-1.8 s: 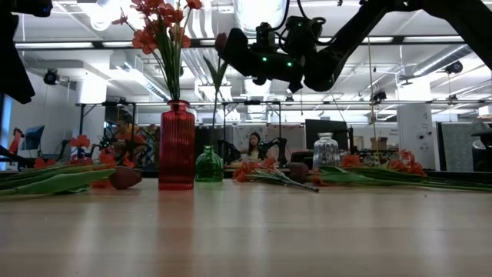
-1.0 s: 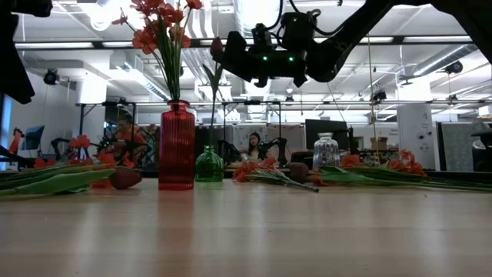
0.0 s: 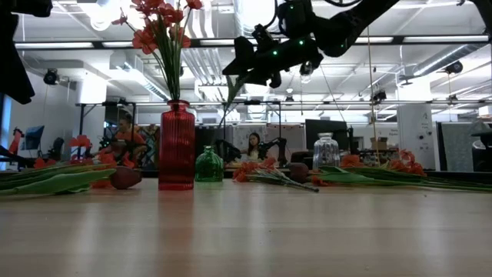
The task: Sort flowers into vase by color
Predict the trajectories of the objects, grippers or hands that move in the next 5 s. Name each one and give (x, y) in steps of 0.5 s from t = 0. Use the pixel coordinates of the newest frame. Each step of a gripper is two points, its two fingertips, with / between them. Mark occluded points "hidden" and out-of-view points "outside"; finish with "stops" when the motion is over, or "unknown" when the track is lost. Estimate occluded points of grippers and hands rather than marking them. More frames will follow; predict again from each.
bunch of orange flowers: (389, 173) (389, 173) (389, 173) (389, 173) (389, 173) (389, 173) (389, 173) (389, 173) (389, 173) (388, 172) (387, 157)
robot's left gripper: (26, 100)/(29, 96) (26, 100)/(29, 96) (26, 100)/(29, 96) (26, 101)/(29, 96) (25, 93)/(27, 85) (31, 79)/(29, 67) (33, 79)/(31, 67) (34, 79)/(32, 67) (36, 78)/(35, 67) stops
robot's right gripper: (223, 72)/(235, 79) (231, 71)/(242, 78) (232, 78)/(245, 85) (253, 80)/(267, 86) (310, 84)/(323, 94) (383, 127)/(391, 128) (394, 172)/(402, 169) (392, 180)/(399, 177) (394, 182)/(397, 181) (396, 182)/(397, 182) (395, 164)/(396, 164)

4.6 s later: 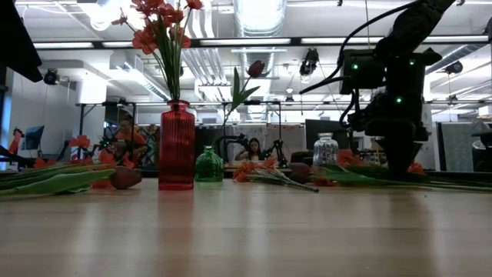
bunch of orange flowers: (387, 172) (387, 153) (385, 116) (379, 82) (368, 59) (324, 38) (311, 22) (314, 22) (319, 25) (323, 31) (324, 38)
dark red tulip with green leaves: (369, 178) (370, 178) (373, 178) (387, 179) (394, 179) stops
robot's right gripper: (397, 182)/(397, 181) (395, 157)/(395, 157) (392, 119)/(392, 119) (382, 79)/(383, 80) (373, 62)/(373, 63) (321, 42)/(321, 43) (306, 26)/(306, 27) (306, 20)/(307, 21) (315, 28)/(315, 28) (320, 36)/(321, 36) (321, 41)/(321, 42)

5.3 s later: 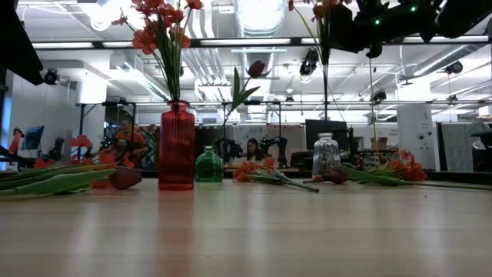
bunch of orange flowers: (324, 40) (326, 47) (325, 47) (322, 52) (321, 55) (321, 56) (320, 68) (319, 85) (318, 87) stops
robot's right gripper: (321, 44)/(322, 44) (322, 49)/(323, 50) (323, 46)/(324, 46) (319, 53)/(320, 54) (317, 58)/(318, 58) (317, 59)/(318, 59) (316, 59)/(319, 60) (315, 58)/(322, 61) (315, 67)/(326, 71) (318, 78)/(332, 81) (316, 83)/(329, 85)

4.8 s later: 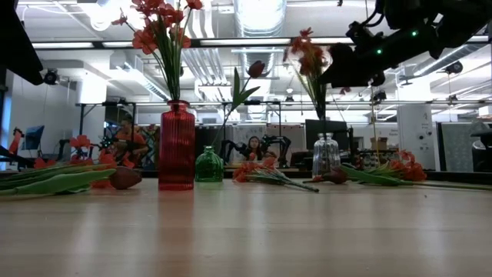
robot's left gripper: (39, 81)/(38, 71) (39, 81)/(38, 71) (39, 81)/(37, 71) outside outside outside outside outside outside outside outside
robot's right gripper: (317, 82)/(330, 85) (318, 75)/(331, 78) (329, 54)/(340, 63) (336, 60)/(347, 69) (337, 59)/(344, 73) (364, 78)/(372, 93) (391, 115)/(401, 125) (399, 126)/(409, 135) (397, 127)/(407, 135) (394, 127)/(404, 134) (394, 124)/(402, 132)

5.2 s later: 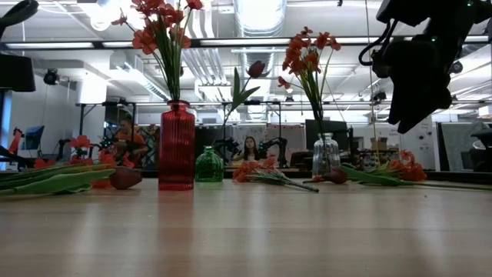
dark red tulip with green leaves: (63, 182) (63, 177) (63, 172) hidden hidden hidden hidden hidden hidden (121, 15) (128, 18)
robot's right gripper: (394, 123)/(402, 132) (393, 123)/(402, 132) (391, 122)/(400, 131) (410, 114)/(413, 128) (372, 38)/(361, 63) outside outside outside outside outside outside

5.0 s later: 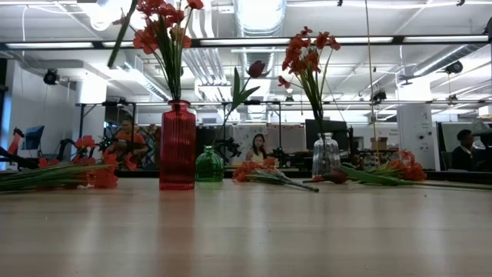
dark red tulip with green leaves: (128, 18) (206, 6) (229, 6) (232, 11) (223, 21) (214, 31) (213, 47) (212, 56) (212, 60) (212, 62) (212, 65)
robot's right gripper: outside outside outside outside outside (206, 28)/(206, 28) (209, 41)/(209, 41) (207, 48)/(207, 49) (206, 51)/(207, 52) (206, 54)/(206, 54) (206, 56)/(206, 56)

